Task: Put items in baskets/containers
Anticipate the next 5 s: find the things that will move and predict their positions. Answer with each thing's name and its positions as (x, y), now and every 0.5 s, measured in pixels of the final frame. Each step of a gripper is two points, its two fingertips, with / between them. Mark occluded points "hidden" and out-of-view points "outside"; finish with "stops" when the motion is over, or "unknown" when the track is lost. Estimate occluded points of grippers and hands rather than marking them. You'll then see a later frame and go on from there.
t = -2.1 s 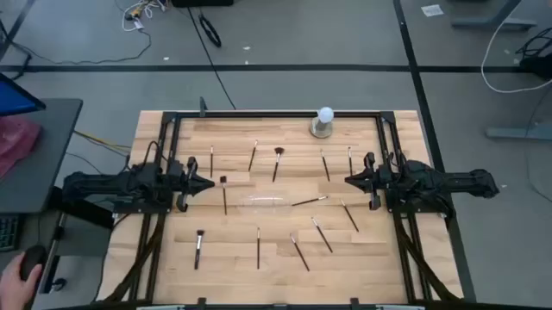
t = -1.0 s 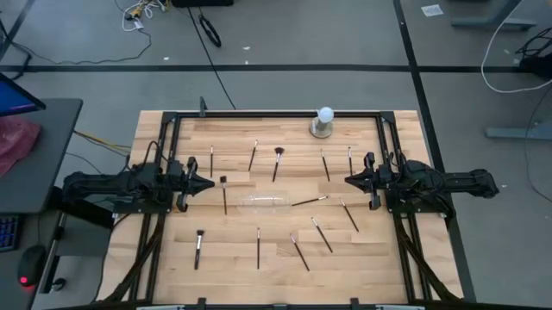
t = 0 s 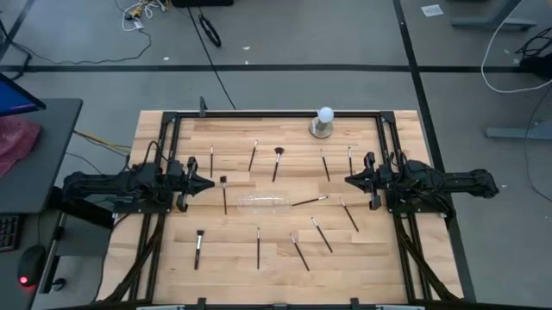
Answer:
robot's right gripper: (345, 180)/(345, 179) (355, 169)/(355, 168) (341, 178)/(340, 177) (327, 168)/(328, 167) (314, 164)/(319, 159) (318, 159)/(328, 153) (319, 162)/(327, 158) (322, 164)/(328, 160) (325, 163)/(327, 162) (325, 164)/(325, 164) (320, 165)/(321, 165)

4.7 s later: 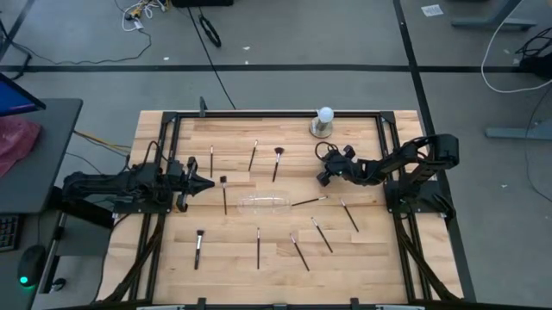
thin black makeup brush: (325, 165) (324, 165) (317, 170) (299, 180) (292, 184) (288, 187) (284, 189) (275, 191) (267, 192) (256, 192) (244, 190)
robot's left gripper: (214, 184)/(214, 184) (214, 184)/(214, 184) (214, 183)/(214, 184) (213, 173)/(213, 173) (228, 178)/(227, 180) (262, 180)/(260, 196) (281, 180)/(281, 194) (280, 191)/(280, 193) (274, 188)/(274, 189) (248, 193)/(249, 194) (248, 187)/(248, 188)
robot's right gripper: (323, 164)/(324, 163) (316, 165)/(316, 165) (307, 168)/(307, 168) (288, 180)/(288, 180) (279, 181)/(279, 180) (280, 184)/(280, 184) (280, 189)/(280, 188) (280, 189)/(280, 189) (287, 187)/(287, 180) stops

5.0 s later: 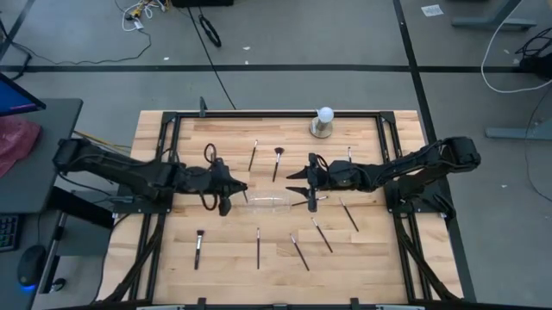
thin black makeup brush: (350, 164) (350, 164) (350, 164) (350, 164) (350, 164) (350, 164) (350, 164) (342, 166) (328, 169) (315, 171) (304, 185)
robot's left gripper: (248, 187)/(248, 188) (251, 189)/(252, 190) (250, 184)/(253, 190) (250, 187)/(251, 195) (252, 191)/(254, 200) (260, 196)/(262, 204) (261, 192)/(262, 200) (259, 192)/(261, 201) (254, 195)/(255, 204) (266, 192)/(267, 201) (284, 192)/(283, 204)
robot's right gripper: (286, 187)/(286, 178) (285, 187)/(286, 178) (285, 187)/(286, 178) (294, 191)/(294, 182) (332, 188)/(337, 183) (345, 160)/(355, 158) (346, 158)/(354, 157) (349, 160)/(349, 160) (331, 157)/(332, 157) (308, 169)/(308, 169) (297, 194)/(297, 194)

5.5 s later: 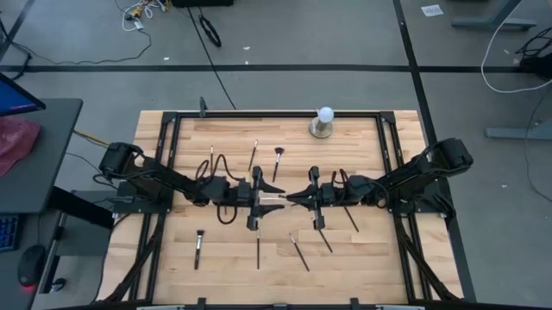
thin black makeup brush: (294, 199) (292, 198) (292, 198) (287, 197) (277, 195) (272, 195) (266, 194) (267, 191) (276, 189) (283, 191) (285, 193)
robot's left gripper: (285, 193)/(284, 206) (285, 190)/(285, 195) (286, 194)/(286, 194) (286, 194)/(286, 194) (274, 192)/(274, 192) (266, 187)/(266, 188) (268, 188)/(268, 189) (270, 189)/(270, 189) (282, 183)/(282, 184) (287, 185)/(287, 187) (285, 176)/(287, 183)
robot's right gripper: (287, 198)/(287, 198) (287, 196)/(287, 195) (287, 196)/(287, 196) (288, 191)/(289, 190) (305, 186)/(306, 181) (301, 191)/(302, 187) stops

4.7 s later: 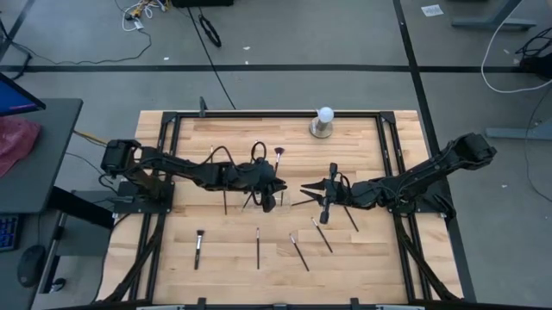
thick makeup brush with silver band: (198, 250) (198, 250) (198, 250) (198, 250) (198, 250) hidden (208, 241) (239, 229) (261, 201) (263, 197) (267, 195)
robot's left gripper: (285, 183)/(287, 187) (284, 175)/(286, 183) (251, 207)/(251, 212) (207, 238)/(209, 241) (190, 244)/(202, 249) (195, 244)/(200, 246) (203, 240)/(205, 241) (243, 224)/(245, 225) (270, 190)/(272, 193) stops

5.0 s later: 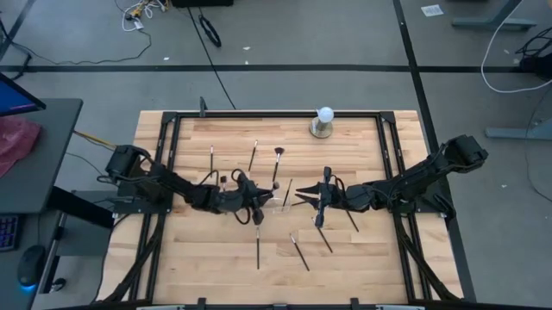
thin black makeup brush: (349, 215) (349, 215) (349, 215) (349, 215) (349, 215) (349, 215) (349, 215) (345, 214) (341, 213) (332, 213) (316, 215)
robot's left gripper: (272, 192)/(273, 195) (271, 192)/(274, 197) (272, 196)/(273, 204) (266, 192)/(267, 200) (263, 190)/(265, 198) (263, 189)/(265, 197) (263, 190)/(264, 198) (262, 188)/(264, 196) (263, 188)/(264, 197) (268, 196)/(268, 205) (280, 204)/(279, 214)
robot's right gripper: (295, 194)/(296, 190) (295, 194)/(296, 190) (301, 194)/(302, 191) (338, 207)/(340, 204) (346, 213)/(351, 206) (342, 211)/(346, 206) (344, 209)/(345, 207) (343, 208)/(343, 207) (339, 209)/(339, 208) (324, 213)/(324, 212) (306, 215)/(306, 215)

